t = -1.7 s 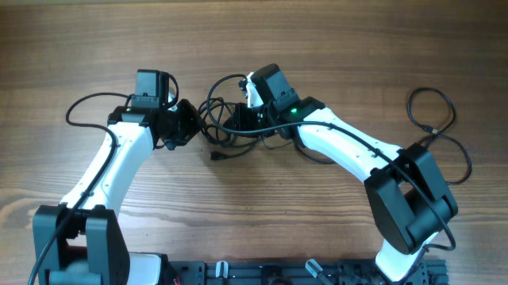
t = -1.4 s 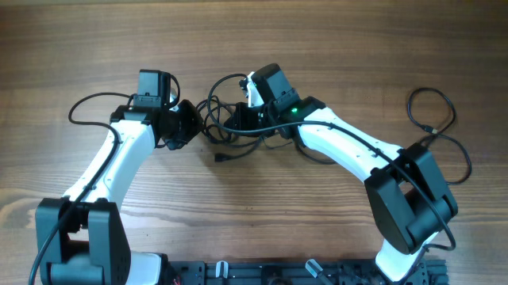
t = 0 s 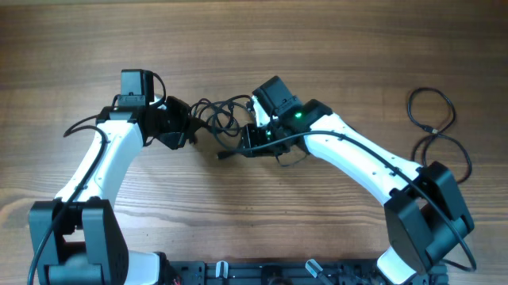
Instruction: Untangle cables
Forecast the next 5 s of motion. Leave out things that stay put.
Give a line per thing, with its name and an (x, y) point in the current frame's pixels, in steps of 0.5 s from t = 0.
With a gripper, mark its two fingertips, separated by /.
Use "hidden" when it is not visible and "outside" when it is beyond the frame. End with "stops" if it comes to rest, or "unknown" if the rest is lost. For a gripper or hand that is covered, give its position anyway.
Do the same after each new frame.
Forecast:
thin coiled black cable: (214, 118) (214, 118) (213, 117) (213, 116) (215, 114) (217, 111) (219, 111) (220, 113) (224, 119) (223, 125) (230, 123)
long thick black cable: (262, 130) (269, 125) (274, 121) (274, 120) (273, 117) (274, 115) (274, 114) (271, 113) (275, 124) (276, 132) (276, 131)
robot's left gripper: (202, 123)/(202, 123) (203, 122)/(203, 122) (203, 122)/(203, 122) (207, 122)/(207, 122) (212, 119)/(212, 119) (214, 114)/(215, 114) (219, 113)/(219, 112) (220, 112)/(220, 112) (213, 119)/(213, 119) (204, 121)/(208, 114) (219, 112)/(228, 108)
robot's right gripper: (240, 150)/(252, 149) (234, 129)/(243, 130) (232, 127)/(240, 128) (234, 121)/(242, 122) (233, 115)/(241, 116) (232, 120)/(240, 122) (233, 119)/(242, 122) (235, 121)/(236, 121) (251, 134)/(252, 134) stops

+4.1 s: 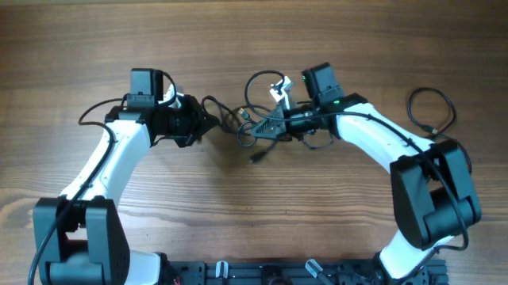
thin coiled black cable: (225, 120) (222, 127) (231, 124) (236, 124) (235, 122) (236, 125) (238, 128) (229, 126) (218, 122) (212, 121) (220, 127)
long thick black cable: (276, 128) (276, 133) (276, 131) (276, 130) (276, 130) (276, 129) (278, 128) (276, 123) (273, 117) stops
robot's left gripper: (215, 120)/(215, 120) (206, 116)/(214, 105) (225, 112)/(233, 112) (232, 118)/(252, 127) (203, 102)/(223, 104) (235, 122)/(242, 124) (233, 127)/(244, 132) (243, 129)/(243, 129) (232, 115)/(232, 115) (223, 111)/(223, 111) (236, 114)/(236, 114)
robot's right gripper: (255, 134)/(255, 134) (248, 139)/(249, 139) (248, 137)/(249, 137) (251, 138)/(252, 138) (252, 137)/(253, 137) (252, 136)/(253, 136) (252, 136)/(252, 136) (251, 134)/(252, 134) (256, 147)/(257, 147) (250, 139)/(256, 139) (244, 131)/(251, 132)

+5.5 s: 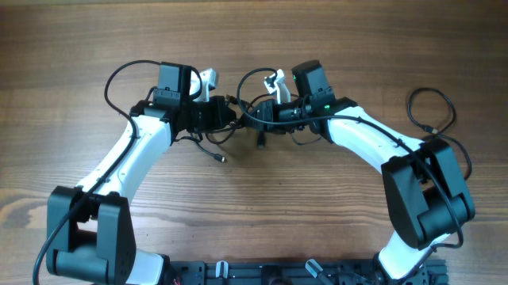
thin coiled black cable: (217, 127) (216, 128) (215, 129) (214, 129) (211, 128) (207, 128) (209, 125) (214, 130) (211, 132) (201, 128) (214, 127)
long thick black cable: (273, 116) (274, 115) (274, 114) (275, 113) (273, 112) (270, 108) (269, 104) stops
robot's left gripper: (235, 115)/(235, 115) (235, 116)/(235, 116) (237, 116)/(237, 116) (236, 114)/(236, 114) (234, 112)/(234, 112) (233, 109)/(233, 109) (240, 105)/(240, 105) (225, 115)/(225, 115) (210, 114)/(210, 114) (198, 112)/(199, 112) (222, 113)/(222, 113)
robot's right gripper: (242, 122)/(250, 124) (256, 116)/(265, 120) (242, 132)/(252, 134) (243, 123)/(251, 125) (237, 118)/(246, 122) (233, 116)/(241, 120) (234, 110)/(235, 110) (240, 126)/(240, 127) (253, 147)/(254, 147) (246, 134)/(260, 135) (232, 119)/(247, 123)

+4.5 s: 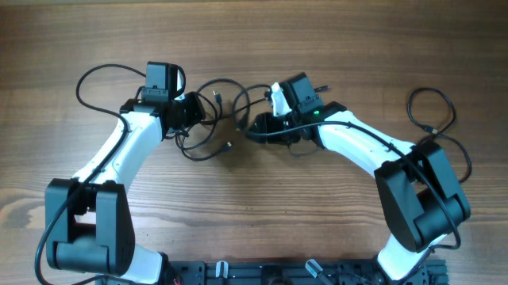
thin coiled black cable: (201, 128) (214, 127) (216, 127) (216, 128) (216, 129) (216, 129) (215, 130) (212, 129) stops
long thick black cable: (264, 103) (266, 101) (266, 101) (265, 99) (265, 98) (264, 97) (261, 93) (262, 91) (263, 89) (262, 89) (259, 82)
robot's left gripper: (198, 112)/(199, 112) (222, 113)/(222, 113) (217, 112)/(218, 112) (219, 113)/(219, 113) (220, 113)/(220, 113) (219, 113)/(220, 113) (219, 113)/(219, 113) stops
robot's right gripper: (246, 134)/(260, 135) (232, 119)/(247, 123) (248, 117)/(254, 119) (231, 116)/(247, 122) (234, 106)/(246, 114) (232, 93)/(242, 101) (221, 94)/(229, 99) (222, 102)/(229, 106) (221, 102)/(230, 106) (218, 93)/(228, 97) (215, 90)/(223, 96)

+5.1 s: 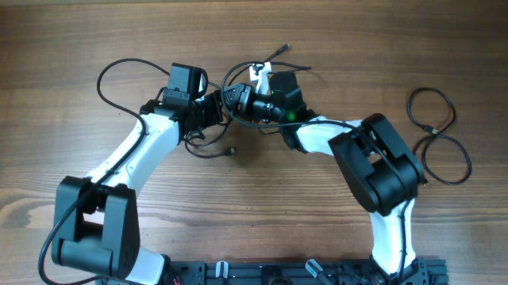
thin coiled black cable: (209, 130) (209, 130) (198, 127) (186, 123) (183, 122) stops
long thick black cable: (259, 80) (257, 78) (279, 79) (301, 80) (311, 92) (319, 105) (323, 111) (325, 111) (328, 112) (332, 112) (381, 135)
robot's left gripper: (215, 112)/(215, 112) (215, 112)/(215, 112) (201, 112)/(201, 112) (180, 115)/(180, 115) (116, 123)/(116, 122) (146, 116)/(146, 115) (182, 106)/(192, 97) (147, 93)/(173, 70) stops
robot's right gripper: (215, 95)/(223, 101) (220, 100)/(220, 100) (244, 86)/(244, 86) (318, 70)/(318, 71) (357, 73)/(357, 73) (354, 75)/(354, 75) (353, 75)/(353, 76) (349, 73)/(346, 77) (351, 69)/(351, 69) (358, 101)/(358, 101) (459, 108)/(460, 109)

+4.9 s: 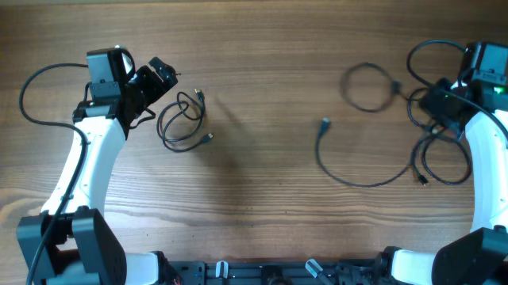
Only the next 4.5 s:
long thick black cable: (375, 128) (409, 160) stops
robot's right gripper: (439, 109)/(439, 109) (452, 90)/(487, 112) (421, 76)/(456, 100) stops

